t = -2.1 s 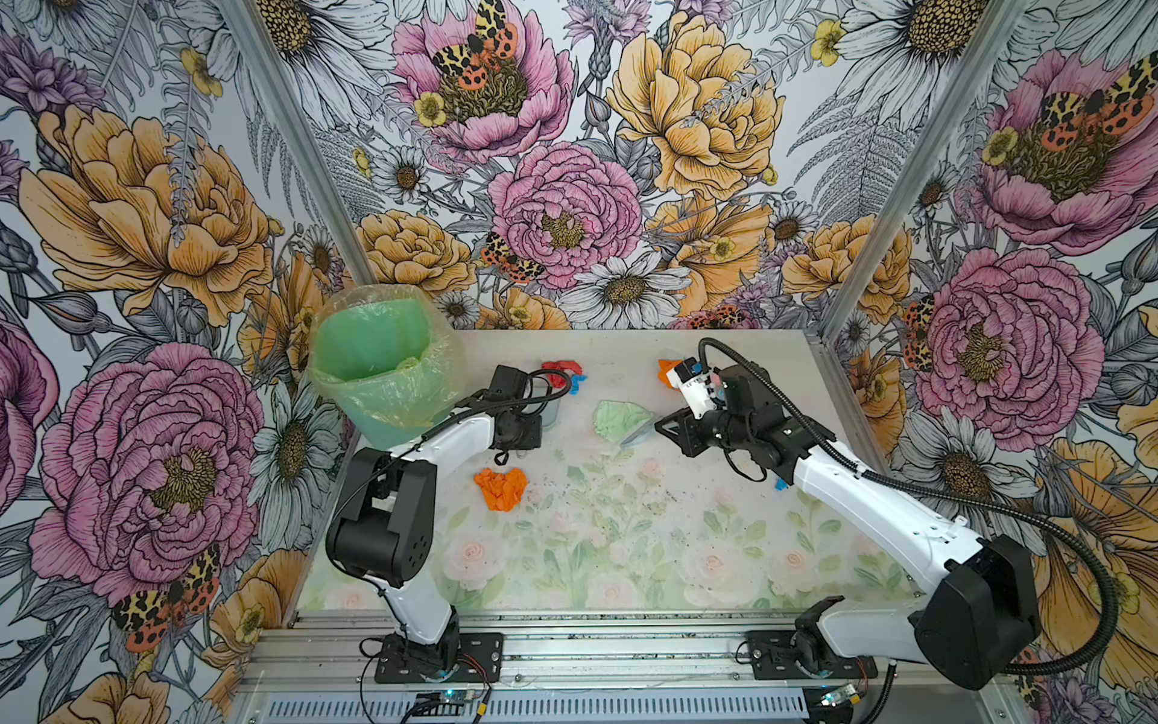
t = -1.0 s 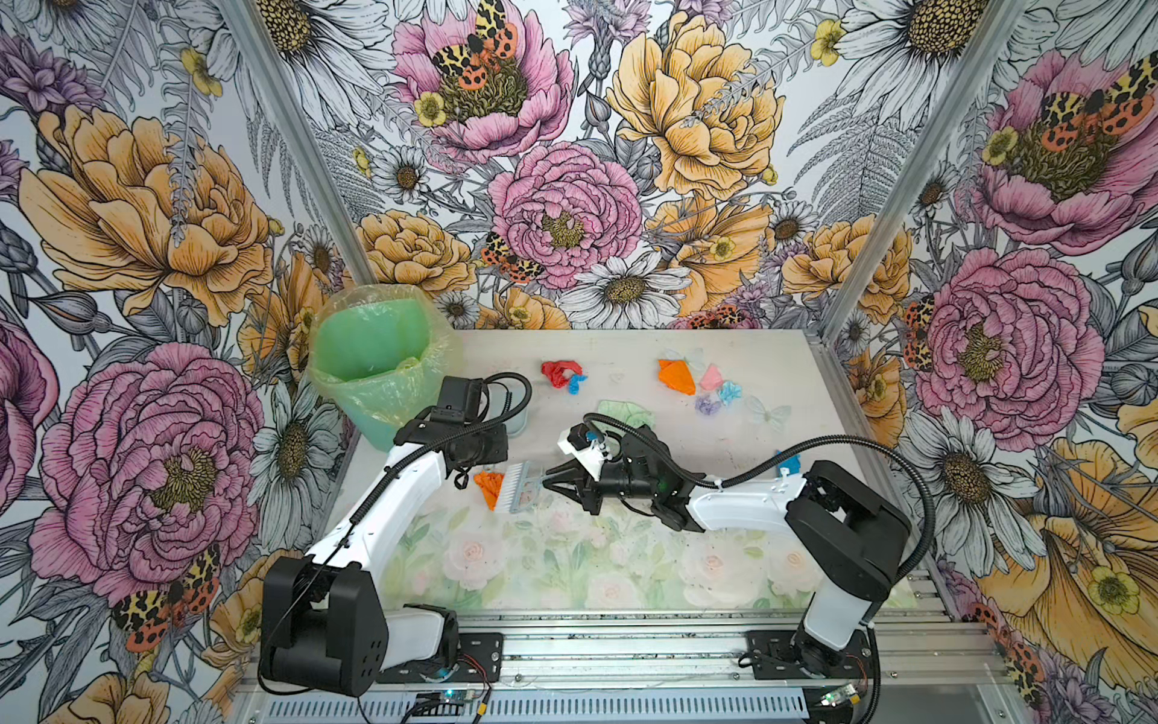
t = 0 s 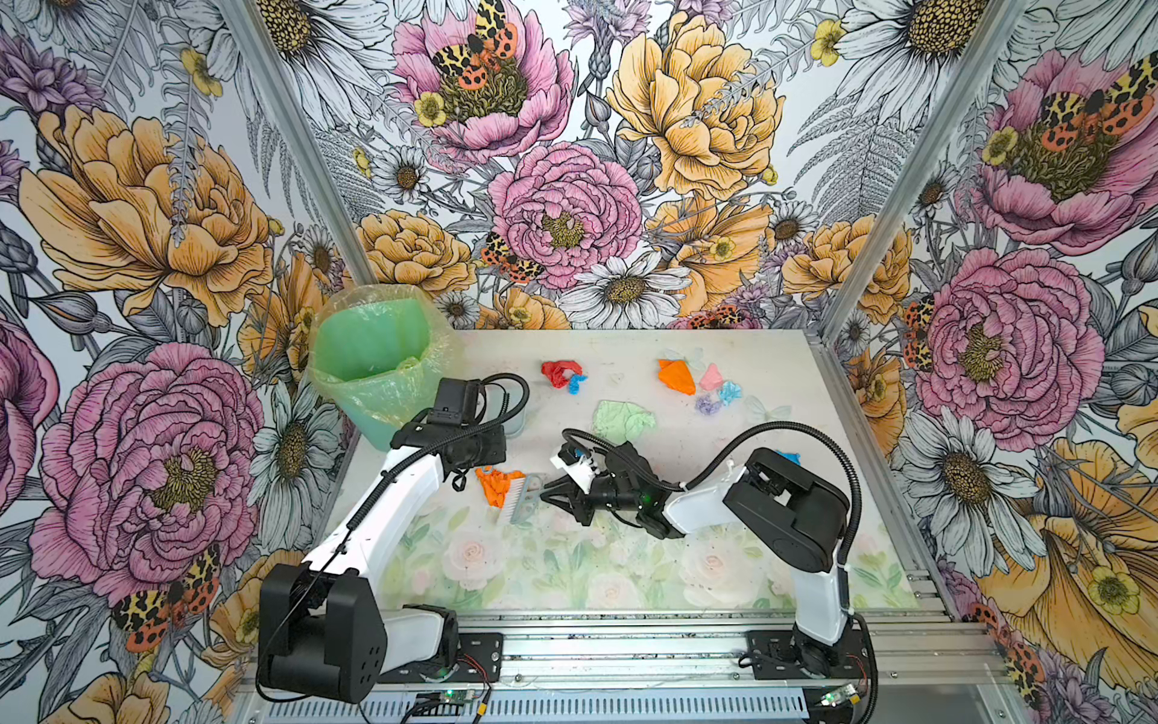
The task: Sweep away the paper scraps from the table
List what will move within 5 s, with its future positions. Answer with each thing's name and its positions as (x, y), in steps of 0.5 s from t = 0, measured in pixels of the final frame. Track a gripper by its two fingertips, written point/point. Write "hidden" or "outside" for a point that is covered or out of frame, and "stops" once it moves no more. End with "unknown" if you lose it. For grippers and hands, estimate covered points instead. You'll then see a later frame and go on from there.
crumpled orange paper scrap: (499, 485) (530, 460) (550, 447) (551, 447) (548, 443) stops
pale blue dustpan: (505, 413) (506, 416) (514, 428) (529, 451) (540, 471) (536, 477) (534, 481) (537, 479) stops
small hand brush: (521, 500) (553, 471) (579, 439) (598, 411) (610, 397) (611, 391) (597, 392) (586, 406) (575, 422) (574, 431) (555, 396)
robot's left gripper: (492, 448)/(501, 447) (492, 449)/(501, 448) (505, 469)/(514, 468) (523, 486)/(532, 485) (526, 509)/(535, 508) (518, 517)/(528, 515) (512, 532)/(522, 530) (516, 531)/(526, 530) (520, 528)/(530, 527) stops
robot's right gripper: (544, 493)/(547, 487) (579, 466)/(584, 461) (595, 440)/(598, 435) (623, 411)/(628, 407) (628, 402)/(634, 399) (629, 395)/(634, 391) (614, 393)/(620, 389) (596, 408)/(602, 404) (587, 423)/(592, 418) (586, 434)/(590, 428) (568, 398)/(573, 393)

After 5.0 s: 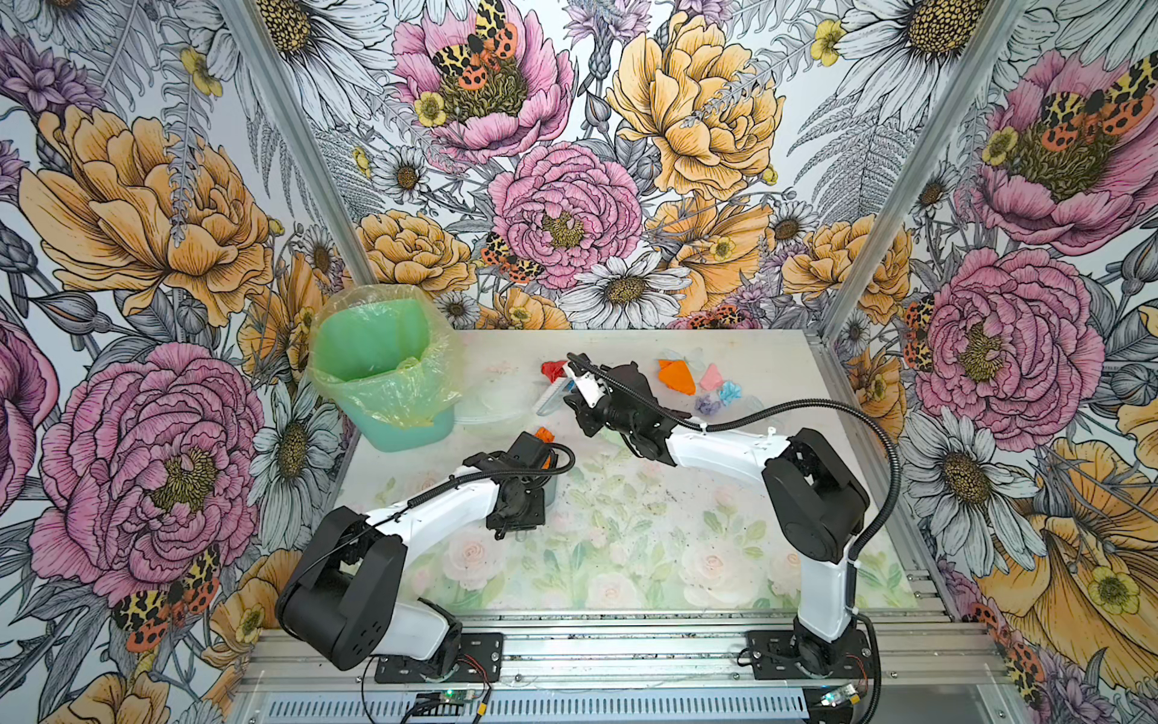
crumpled orange paper scrap: (541, 447) (539, 456) (537, 472) (535, 472) (533, 466) (532, 436) (531, 406) (520, 375) (496, 344) (461, 329) (436, 317)
pale blue dustpan: (539, 471) (539, 471) (539, 471) (537, 468) (535, 459) (532, 430) (528, 401) (516, 372) (490, 344) (456, 328) (431, 313)
small hand brush: (555, 396) (561, 418) (561, 443) (567, 433) (576, 422) (596, 407) (616, 391) (628, 383) stops
robot's left gripper: (521, 522)/(530, 521) (522, 521)/(532, 520) (522, 520)/(532, 519) (522, 519)/(532, 518) (519, 507)/(529, 506) (522, 486)/(531, 485) (519, 442)/(529, 442) (510, 410)/(520, 410) (485, 381)/(495, 380) (454, 365)/(464, 363) (435, 352)/(444, 348)
robot's right gripper: (568, 398)/(573, 393) (568, 420)/(573, 416) (568, 448)/(572, 443) (570, 457)/(575, 451) (587, 422)/(592, 417) (624, 379)/(630, 374) (648, 387)/(655, 383) stops

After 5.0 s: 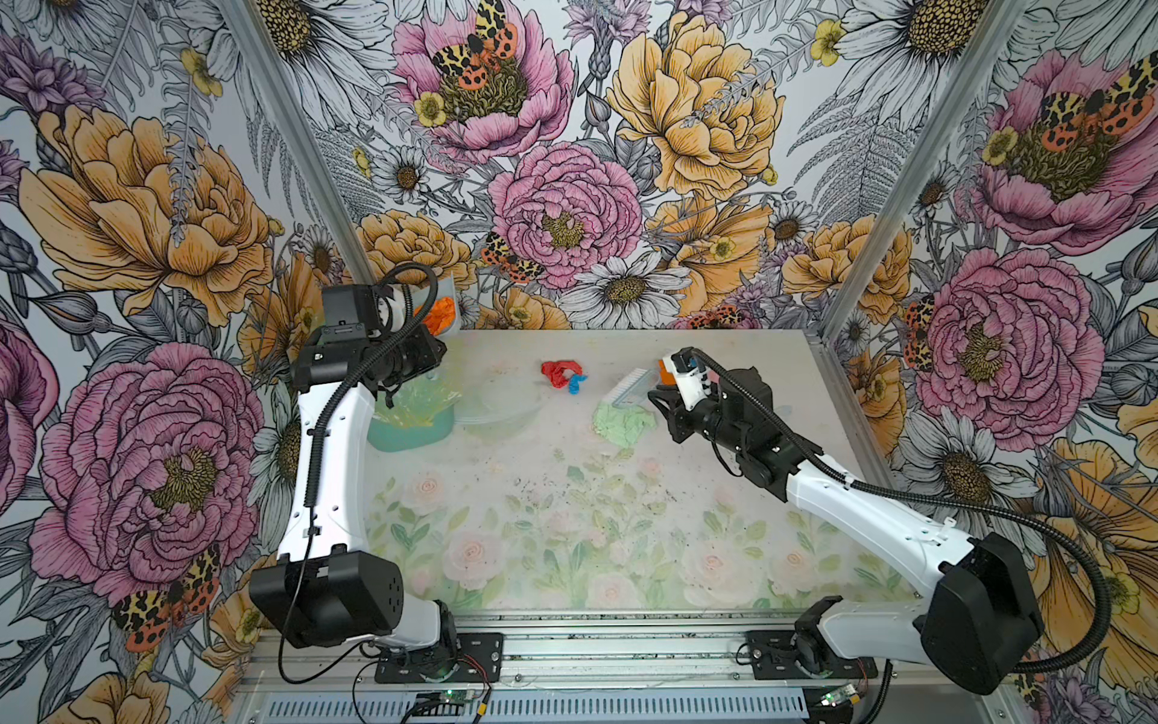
crumpled orange paper scrap: (436, 317) (412, 303) (404, 300) (405, 307) hidden hidden hidden hidden hidden hidden hidden
pale blue dustpan: (431, 313) (412, 301) (408, 296) (413, 294) (409, 289) (416, 281) (434, 273) (510, 317) (543, 366) (551, 404) (546, 433)
small hand brush: (630, 386) (630, 391) (632, 393) (633, 394) (633, 395) (639, 390) (650, 382) (653, 362) (653, 393) (645, 406) (639, 393)
robot's left gripper: (435, 352)/(444, 348) (421, 342)/(427, 336) (417, 331)/(421, 325) (425, 333)/(427, 325) (424, 319)/(423, 311) (419, 311)/(419, 304) (455, 312)/(459, 306) (514, 357)/(521, 353) (539, 404)/(547, 402) (546, 447)/(555, 447) (535, 470)/(544, 470)
robot's right gripper: (652, 394)/(658, 390) (652, 400)/(658, 396) (652, 400)/(659, 396) (656, 402)/(662, 398) (655, 402)/(662, 398) (656, 402)/(662, 398) (669, 390)/(676, 388) (668, 367)/(675, 366) (667, 393)/(674, 392) (660, 404)/(667, 403) (649, 390)/(657, 388)

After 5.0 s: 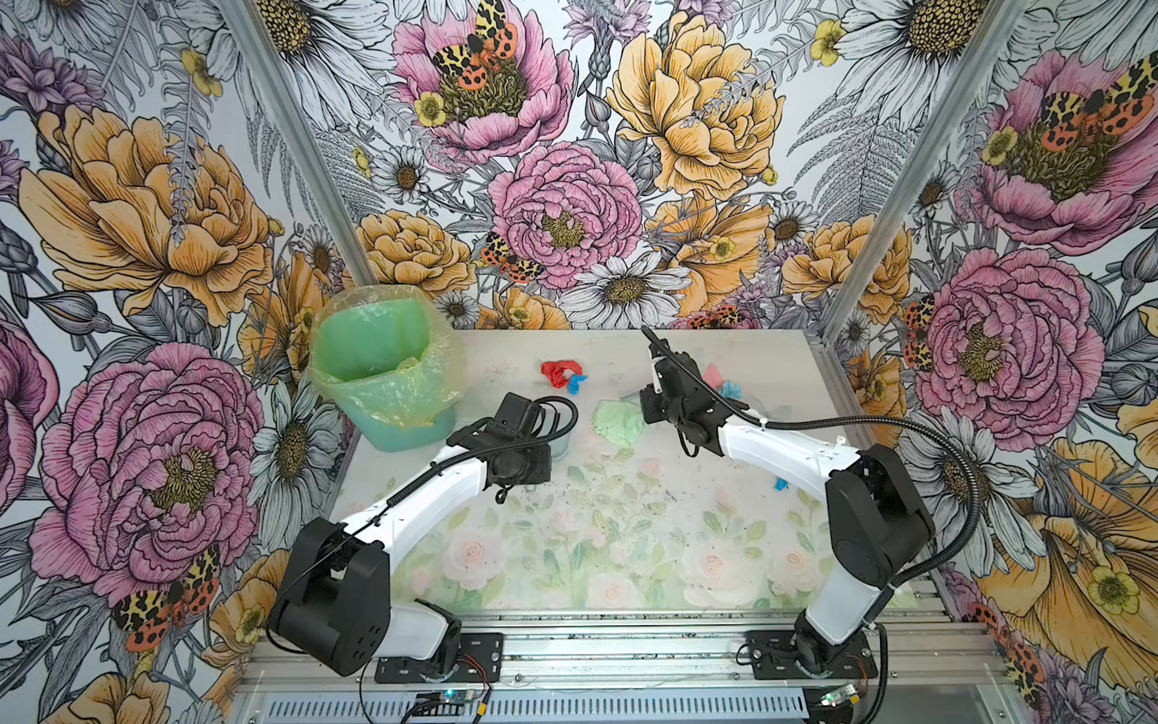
crumpled red paper scrap: (561, 373) (561, 373) (561, 373) (559, 375) (555, 386) (539, 418) (551, 432) (568, 436) (570, 434) (567, 437) (555, 453)
small blue paper scrap: (575, 384) (575, 384) (575, 384) (575, 384) (574, 387) (561, 425) (575, 439) (583, 447) (584, 448) (581, 451) (566, 469)
pale blue dustpan: (546, 433) (539, 445) (536, 443) (536, 445) (536, 449) (534, 463) (536, 474) (543, 478) (546, 481) (551, 484) (555, 485)
small hand brush: (639, 393) (619, 366) (593, 351) (568, 364) (563, 376) (548, 413) (560, 423) (570, 416) (581, 400) (592, 408) (587, 428)
robot's left gripper: (535, 470)/(544, 470) (525, 486)/(533, 485) (522, 482)/(531, 481) (522, 487)/(531, 486) (521, 490)/(530, 488) (518, 507)/(527, 506) (522, 515)/(531, 514) (526, 517)/(536, 517) (528, 518)/(537, 518) (534, 523)/(544, 523) (538, 523)/(547, 524)
robot's right gripper: (649, 390)/(657, 388) (629, 364)/(636, 363) (598, 352)/(605, 352) (578, 363)/(584, 363) (571, 376)/(576, 376) (560, 409)/(566, 407) (568, 427)/(574, 424) (582, 410)/(587, 407) (591, 392)/(597, 389) (607, 401)/(612, 397) (594, 426)/(599, 421)

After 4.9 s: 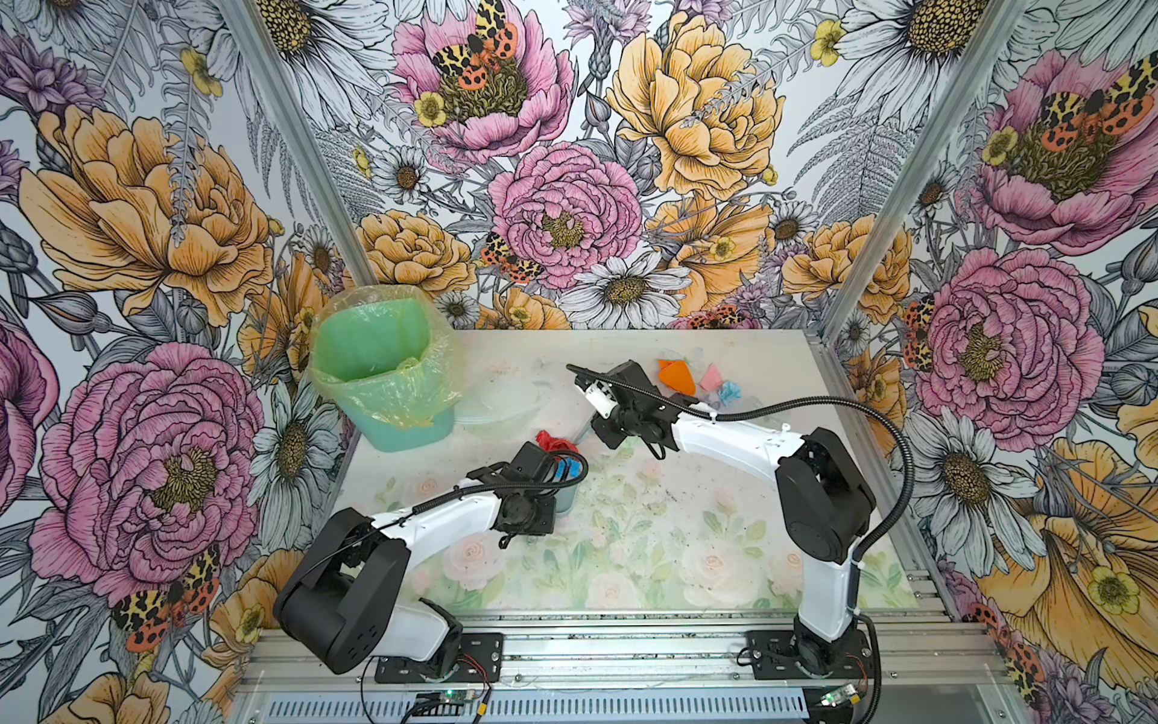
crumpled red paper scrap: (555, 449) (552, 471) (552, 471) (552, 471) (555, 478) (555, 483) (553, 478) (548, 469) (546, 453) (541, 422) (524, 373)
pale blue dustpan: (555, 485) (555, 485) (555, 485) (555, 485) (554, 485) (554, 484) (549, 479) (545, 473) (544, 457) (540, 424) (521, 376)
small hand brush: (586, 425) (588, 438) (561, 410) (543, 413) (560, 435) (575, 443) (577, 434) (578, 416) (595, 398) (621, 388) (634, 389)
robot's left gripper: (538, 524)/(547, 524) (538, 523)/(547, 523) (538, 523)/(547, 523) (539, 523)/(548, 523) (538, 522)/(547, 523) (537, 522)/(546, 522) (534, 514)/(543, 514) (531, 507)/(540, 507) (528, 502)/(537, 502) (526, 465)/(536, 465) (511, 412)/(522, 411)
robot's right gripper: (596, 421)/(601, 416) (599, 430)/(604, 424) (579, 387)/(584, 382) (552, 410)/(557, 405) (573, 436)/(577, 431) (583, 444)/(587, 439) (587, 441)/(591, 436) (588, 418)/(593, 414) (607, 394)/(613, 390) (643, 387)/(649, 383) (650, 392)/(656, 388)

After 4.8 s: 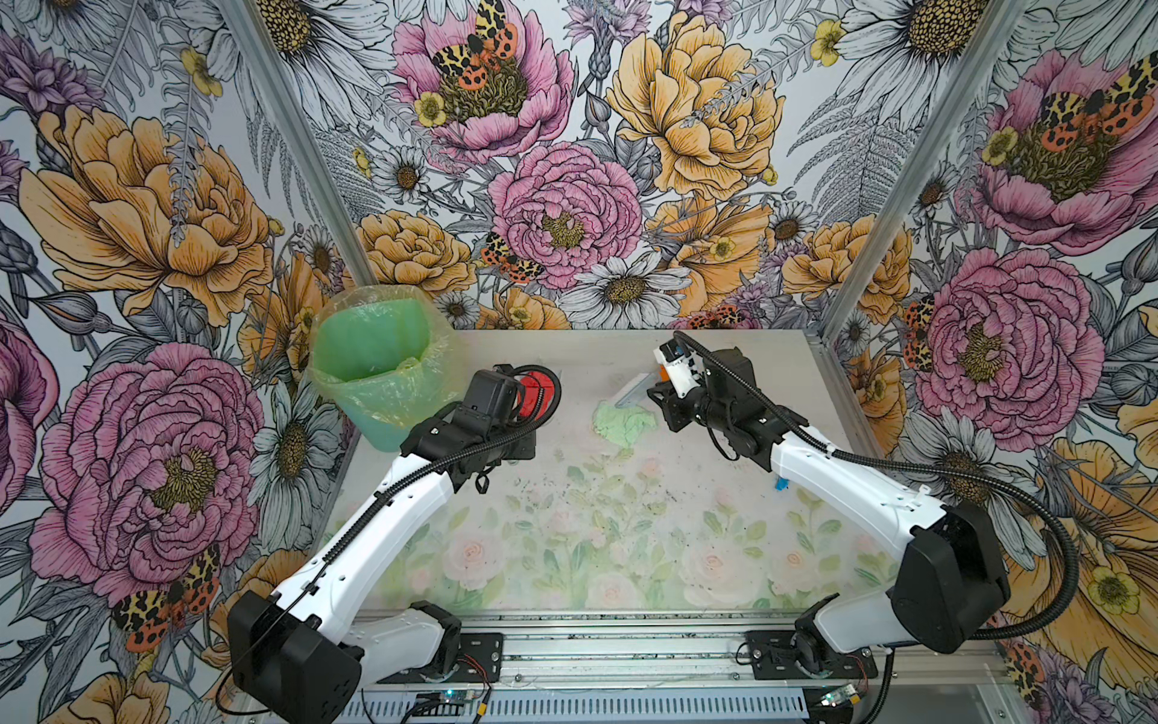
crumpled red paper scrap: (534, 395) (508, 340) (461, 311) (434, 310) (413, 311) (394, 311) (385, 310) (376, 308) (373, 306) hidden hidden
pale blue dustpan: (532, 396) (505, 346) (461, 319) (438, 313) (425, 309) (414, 305) (410, 301) (399, 295) (391, 291) (381, 285) (380, 280)
robot's left gripper: (518, 435)/(528, 434) (501, 385)/(511, 384) (465, 359)/(475, 356) (442, 354)/(450, 349) (429, 347)/(434, 341) (429, 341)/(431, 334) (427, 332)/(427, 324) (419, 325)/(417, 317) (416, 317)/(411, 309) (410, 310)/(404, 303) (408, 309)/(402, 302)

